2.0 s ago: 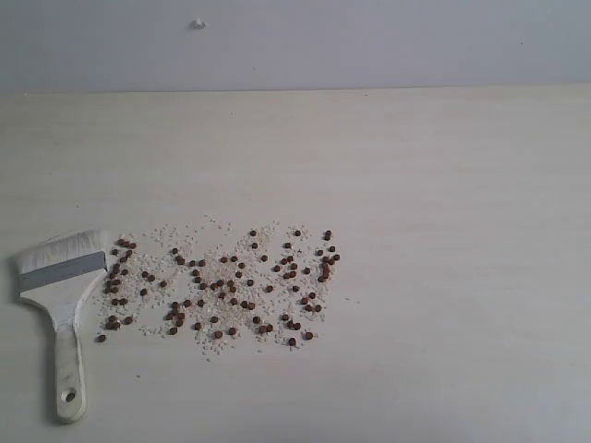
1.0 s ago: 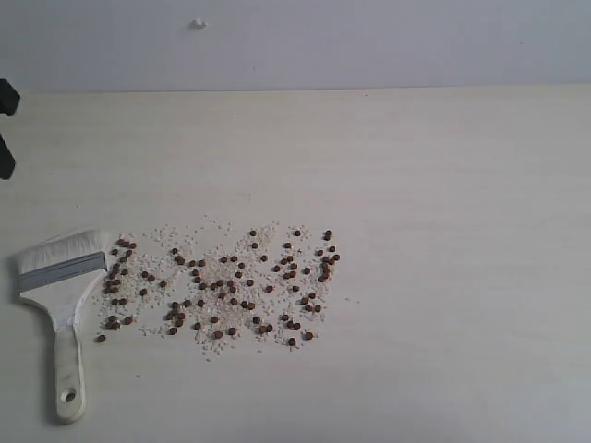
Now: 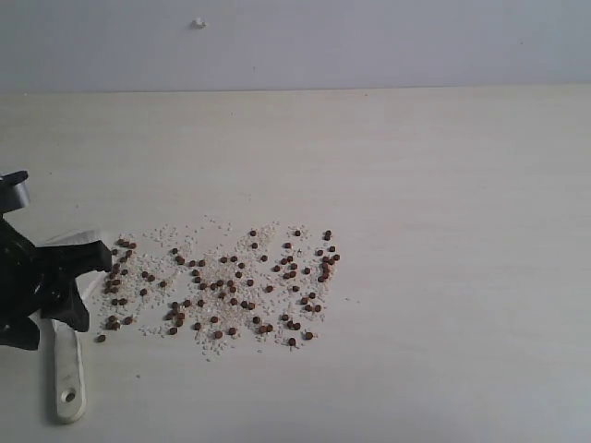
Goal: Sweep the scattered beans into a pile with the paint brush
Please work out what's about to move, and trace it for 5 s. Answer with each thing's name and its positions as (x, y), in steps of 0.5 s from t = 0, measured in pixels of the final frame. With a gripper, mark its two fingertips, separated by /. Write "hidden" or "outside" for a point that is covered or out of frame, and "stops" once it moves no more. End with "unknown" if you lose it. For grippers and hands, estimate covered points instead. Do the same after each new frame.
white paint brush: (65, 303) (65, 303) (65, 303) (65, 303) (65, 303) (66, 301) (72, 290) (77, 276) (81, 256) (79, 242) (74, 232)
robot's left gripper: (72, 350)/(123, 339) (46, 337)/(100, 321) (60, 346)/(111, 330) (69, 355)/(119, 340) (85, 357)/(134, 345) (90, 366)/(124, 359) (91, 353)/(123, 350) (89, 326)/(121, 325) (99, 284)/(131, 284) (84, 266)/(116, 270) (83, 236)/(114, 242)

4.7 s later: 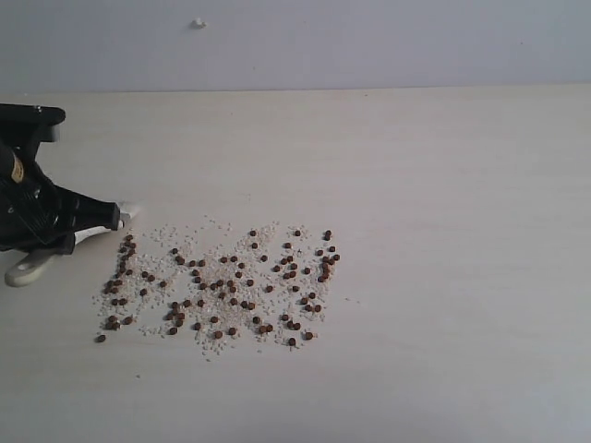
white paint brush: (78, 236) (71, 230) (65, 223) (63, 221) (65, 221) (66, 219) (68, 216) (70, 213) (73, 210) (76, 207) (78, 199)
robot's left gripper: (87, 249)/(118, 252) (79, 232)/(110, 239) (75, 218)/(107, 224) (75, 218)/(107, 225) (79, 222)/(110, 228) (86, 217)/(117, 222) (89, 214)/(120, 220) (89, 207)/(120, 213) (93, 209)/(124, 213) (101, 207)/(132, 210) (103, 205)/(134, 208)
robot's right gripper: outside outside outside (398, 74)/(402, 68) (233, 187)/(236, 166) (225, 241)/(233, 184) (154, 259)/(160, 194) (99, 241)/(115, 185) (67, 232)/(82, 182) (73, 220)/(84, 186) (75, 212)/(84, 187)

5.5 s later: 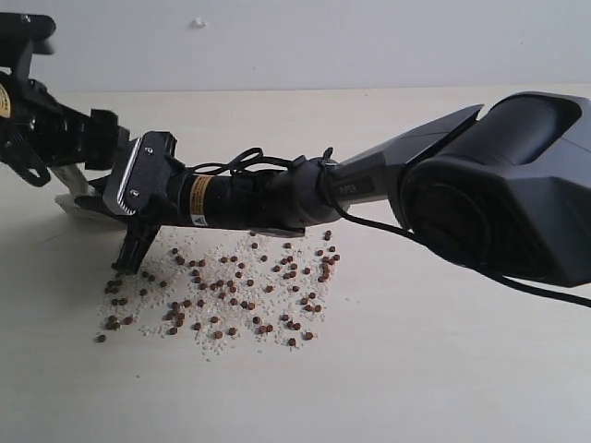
white paint brush: (80, 189) (93, 156) (174, 135) (184, 158) (174, 168) (156, 180) (145, 181) (143, 174) (134, 175) (133, 169) (137, 163)
robot's left gripper: (102, 150)/(178, 163) outside outside outside (185, 17)/(214, 67) (204, 48)/(224, 94) (209, 55)/(219, 79) (211, 62)/(215, 72) (213, 61)/(215, 68) (214, 67)/(216, 75) (214, 56)/(217, 63)
robot's right gripper: (79, 200)/(83, 188) (71, 152)/(78, 142) (175, 130)/(181, 125) (173, 143)/(178, 139) (163, 158)/(165, 152) (133, 175)/(134, 167) (133, 174)/(134, 166) (132, 167)/(134, 159) (124, 163)/(126, 150) (101, 128)/(108, 109) (93, 100)/(104, 87)

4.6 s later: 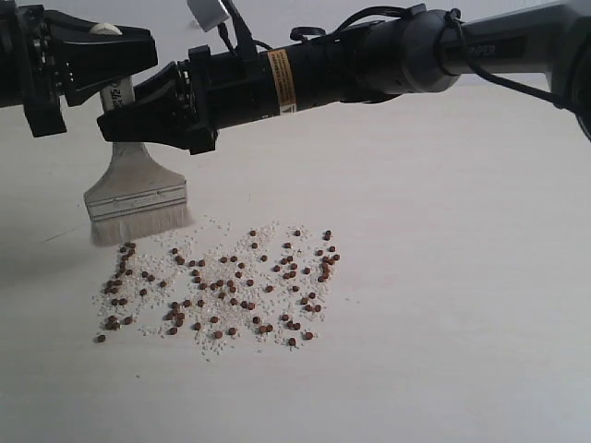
white paint brush: (133, 167) (139, 162) (138, 165) (136, 182) (184, 161) (288, 57) (294, 76) (309, 57) (332, 42) (326, 49) hidden
robot's left gripper: (213, 61)/(215, 69) (214, 55)/(217, 62) (213, 54)/(216, 61) (202, 23)/(215, 45) (176, 2)/(198, 28) (104, 10)/(104, 10) outside outside stops
robot's right gripper: (101, 128)/(108, 110) (94, 98)/(103, 87) (96, 103)/(102, 94) (100, 107)/(102, 102) (145, 91)/(151, 87) outside outside outside outside outside (266, 14)/(275, 5)

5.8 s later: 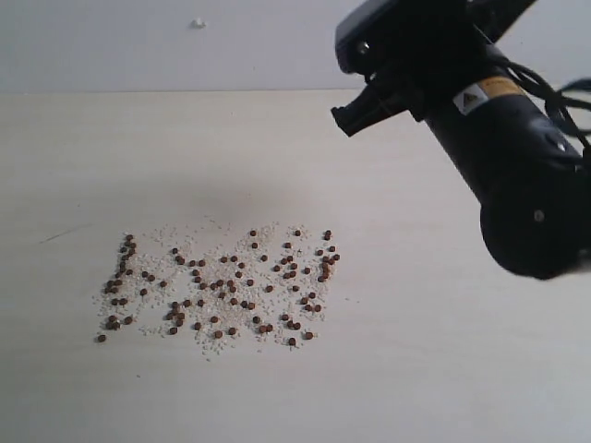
white paint brush: hidden hidden (323, 189) (315, 178) (300, 160) (159, 161) (79, 220) (116, 231) (175, 217) hidden (77, 297)
brown beans and white grains: (220, 286) (220, 286) (220, 286) (219, 287) (218, 289) (218, 289) (218, 289) (220, 289) (231, 291) stops
robot's right gripper: (378, 7)/outside (360, 94)/(371, 86) (317, 134)/(325, 128) (277, 148)/(286, 144) (277, 105)/(287, 102) (174, 69)/(184, 72) (101, 140)/(112, 143) (141, 146)/(152, 149) (201, 138)/(211, 140) (168, 105)/(179, 108) (91, 185)/(104, 187)

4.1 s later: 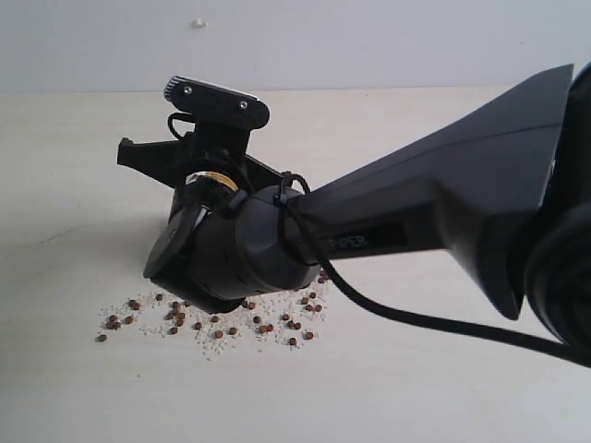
white paint brush: hidden hidden (77, 297) (83, 295) hidden hidden hidden hidden hidden (246, 123) (265, 137)
brown beans and white grains: (232, 291) (233, 291) (233, 291) (237, 291) (246, 291) (249, 291) (251, 291) (255, 292) stops
robot's right gripper: (209, 136)/(219, 138) (151, 100)/(163, 103) (94, 193)/(106, 195) (144, 186)/(155, 188) (201, 169)/(212, 171) (162, 128)/(175, 129) (199, 121)/(209, 124) (274, 133)/(283, 137) (173, 6)/(186, 4) (201, 82)/(205, 72) (200, 140)/(199, 129)

